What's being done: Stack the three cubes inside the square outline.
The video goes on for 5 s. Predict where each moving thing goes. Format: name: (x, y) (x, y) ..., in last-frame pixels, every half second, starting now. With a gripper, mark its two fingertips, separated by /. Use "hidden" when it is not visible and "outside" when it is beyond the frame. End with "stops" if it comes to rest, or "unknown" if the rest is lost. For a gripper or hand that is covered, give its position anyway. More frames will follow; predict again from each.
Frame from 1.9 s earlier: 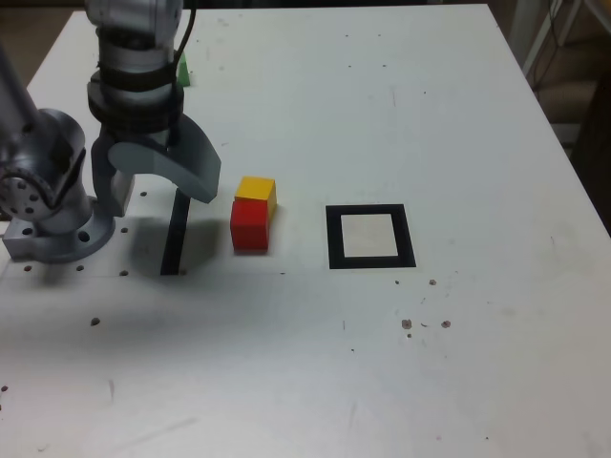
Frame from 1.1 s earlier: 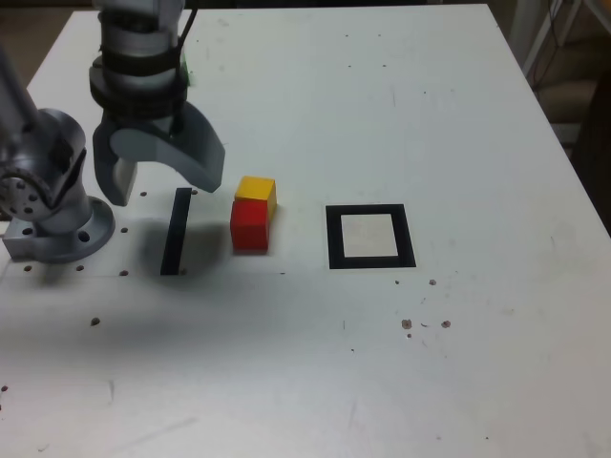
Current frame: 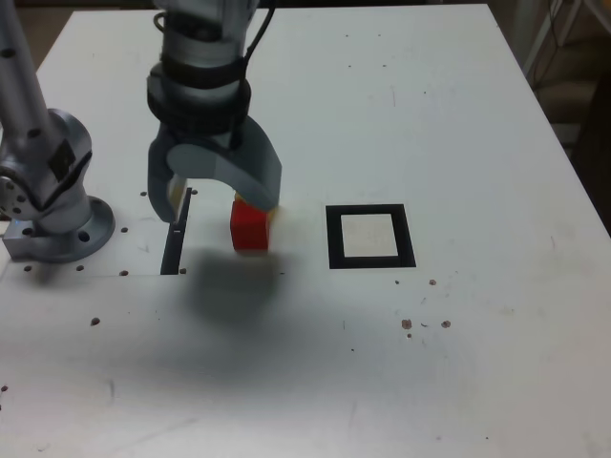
red cube: (250, 225) (250, 225) (250, 225) (250, 225) (246, 224) (252, 217) (285, 212) (324, 212) (343, 216) (360, 220) (371, 225)
gripper: (268, 224)/(179, 208) (281, 249)/(198, 231) (279, 262)/(207, 245) (247, 258)/(222, 252) (248, 257)/(223, 252) (253, 251)/(227, 244) (285, 242)/(258, 235) (337, 248)/(310, 241) (352, 243)/(327, 236) (362, 253)/(338, 246) (420, 266)/(342, 244)

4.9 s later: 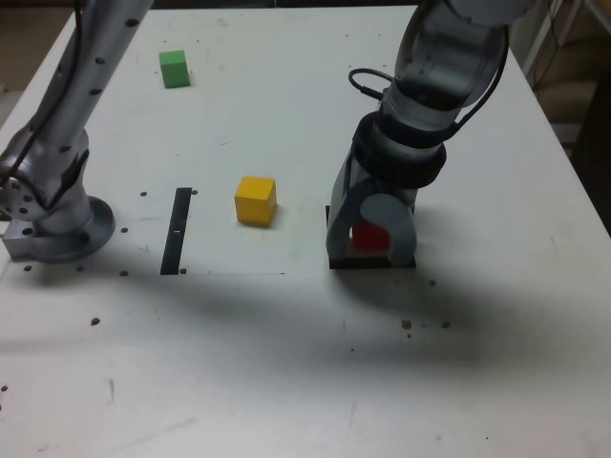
yellow cube: (256, 200) (256, 200) (256, 200) (256, 200) (256, 200) (256, 200) (254, 200) (252, 200) (263, 194) (296, 178) (335, 183)
gripper: (419, 267)/(342, 245) (413, 262)/(334, 240) (395, 220)/(312, 203) (326, 185)/(243, 168) (294, 200)/(213, 176) (285, 219)/(213, 194) (267, 219)/(224, 204) (255, 211)/(232, 204) (271, 203)/(247, 195) (307, 188)/(280, 180) (353, 186)/(326, 177)

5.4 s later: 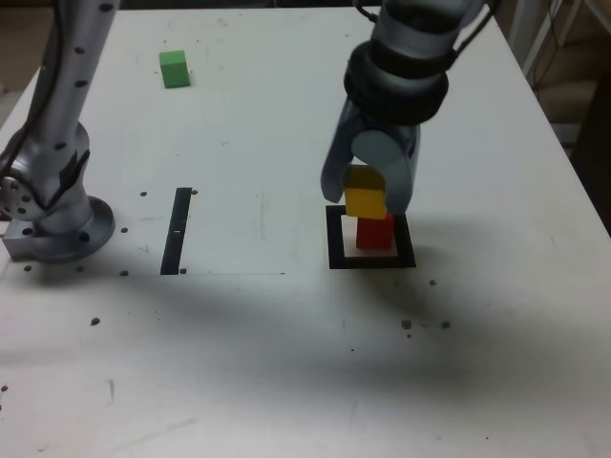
yellow cube: (366, 192) (373, 195) (377, 196) stops
gripper: (376, 204)/(349, 195) (381, 206)/(354, 197) (433, 219)/(353, 190) (427, 216)/(348, 188) (385, 149)/(301, 125) (313, 95)/(229, 77) (254, 64)/(173, 43) (211, 42)/(135, 27) (199, 44)/(130, 31) (193, 61)/(129, 49) (200, 79)/(140, 68)

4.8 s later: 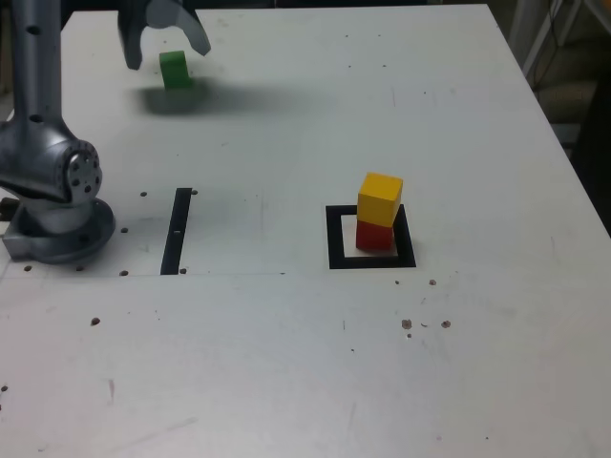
green cube: (174, 70) (174, 70) (174, 70) (180, 70) (186, 70) (216, 67) (253, 64) (281, 78) (309, 92) (333, 110) (350, 135)
gripper: (199, 73)/(137, 62) (196, 83)/(146, 74) (174, 77)/(156, 75) (176, 78)/(158, 75) (188, 77)/(170, 74) (219, 67)/(199, 64) (262, 73)/(241, 70) (283, 83)/(260, 77) (315, 99)/(290, 91) (352, 125)/(327, 117) (371, 150)/(346, 140)

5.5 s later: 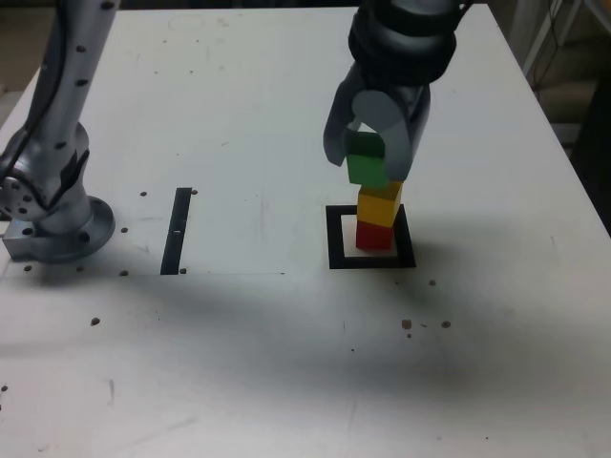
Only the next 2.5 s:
green cube: (368, 159) (379, 165) stops
gripper: (380, 169)/(355, 159) (424, 187)/(363, 161) (434, 193)/(353, 156) (388, 149)/(302, 117) (313, 139)/(226, 115) (243, 183)/(157, 166)

